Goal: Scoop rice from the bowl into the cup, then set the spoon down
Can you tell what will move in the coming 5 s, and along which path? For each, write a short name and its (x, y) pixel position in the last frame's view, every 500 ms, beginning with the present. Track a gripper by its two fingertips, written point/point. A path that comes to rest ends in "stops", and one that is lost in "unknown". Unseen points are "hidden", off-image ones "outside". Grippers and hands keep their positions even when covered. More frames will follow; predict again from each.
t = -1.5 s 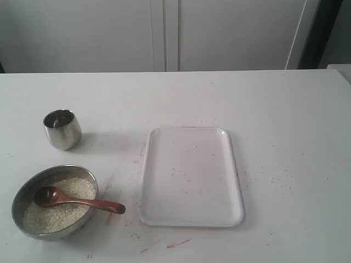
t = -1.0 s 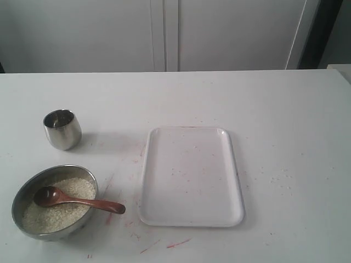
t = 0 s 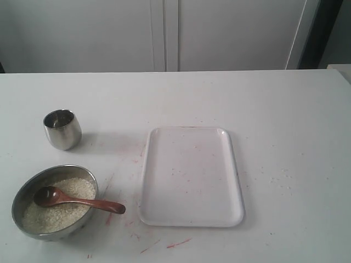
robot's right gripper: outside outside outside (277, 76)/(277, 76) (204, 125)/(204, 125) (158, 77)/(158, 77) (115, 162)/(115, 162) (94, 220)/(113, 190) (75, 215)/(93, 180) (76, 211)/(96, 178) (56, 241)/(78, 205)

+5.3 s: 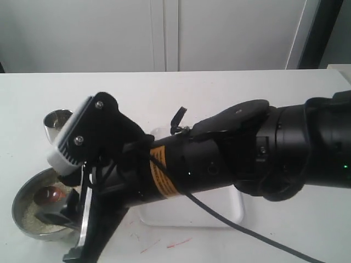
brown wooden spoon: (78, 201) (78, 201) (78, 201) (78, 201) (78, 201) (78, 201) (78, 201) (77, 201) (77, 202) (80, 196) (84, 187)
robot's right gripper: (36, 219)/(58, 179) (53, 205)/(69, 162) (108, 203)/(120, 167) (103, 227)/(112, 194) (87, 216)/(101, 180) (94, 223)/(112, 190) (95, 231)/(111, 200) (99, 224)/(109, 206) (103, 222)/(109, 210) (114, 217)/(119, 205) (115, 200)/(118, 188)

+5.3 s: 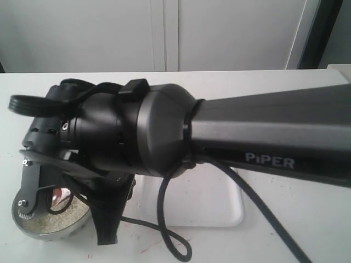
brown wooden spoon: (89, 190) (92, 186) (94, 195) (93, 202) (92, 203) (92, 201) (85, 195) (76, 176) (68, 151) (65, 117) (75, 105)
robot's right gripper: (118, 194)/(119, 181) (127, 181)/(127, 168) (130, 187)/(129, 174) (129, 199)/(130, 187) (125, 211)/(128, 198) (120, 219)/(125, 206) (110, 225)/(118, 213) (105, 205)/(114, 194) (98, 162)/(107, 154) (87, 144)/(96, 136) (93, 129)/(102, 123)

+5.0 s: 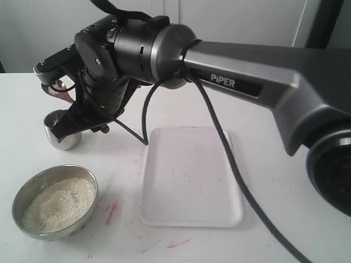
brown wooden spoon: (75, 105) (79, 106) (83, 107) (84, 111) (83, 116) (82, 120) (81, 118) stops
robot's right gripper: (93, 129)/(102, 123) (98, 128)/(105, 121) (103, 123)/(110, 116) (104, 128)/(110, 121) (102, 124)/(108, 116) (107, 124)/(111, 115) (108, 119)/(112, 111) (110, 117)/(113, 108) (112, 114)/(115, 105) (109, 110)/(111, 101) (111, 106)/(112, 97)

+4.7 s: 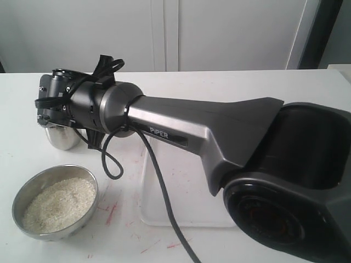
brown wooden spoon: (82, 116) (81, 116) (80, 116) (82, 101) (90, 80) (105, 71) (135, 73) (172, 116) (178, 144) (183, 156) (190, 162)
robot's right gripper: (111, 108)/(112, 99) (108, 105)/(109, 96) (111, 103)/(111, 94) (105, 117)/(109, 109) (117, 93)/(125, 87) (117, 106)/(126, 100) (149, 91)/(159, 87) (192, 137)/(200, 131) (196, 163)/(203, 157) (199, 173)/(206, 167) (208, 180)/(215, 173)

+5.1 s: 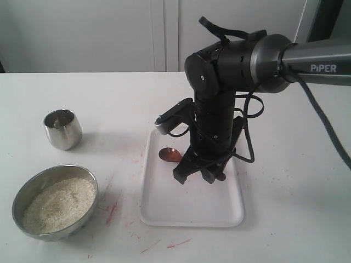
brown wooden spoon: (191, 163) (191, 164) (190, 169) (190, 169) (190, 170) (189, 175) stops
robot's right gripper: (209, 180)/(215, 173) (209, 180)/(215, 173) (210, 191)/(216, 184) (210, 191)/(216, 184) (210, 191)/(216, 184) (205, 195)/(220, 180) (207, 174)/(208, 174) (208, 117)/(208, 117) (307, 130)/(307, 130) outside (330, 201)/(330, 201)

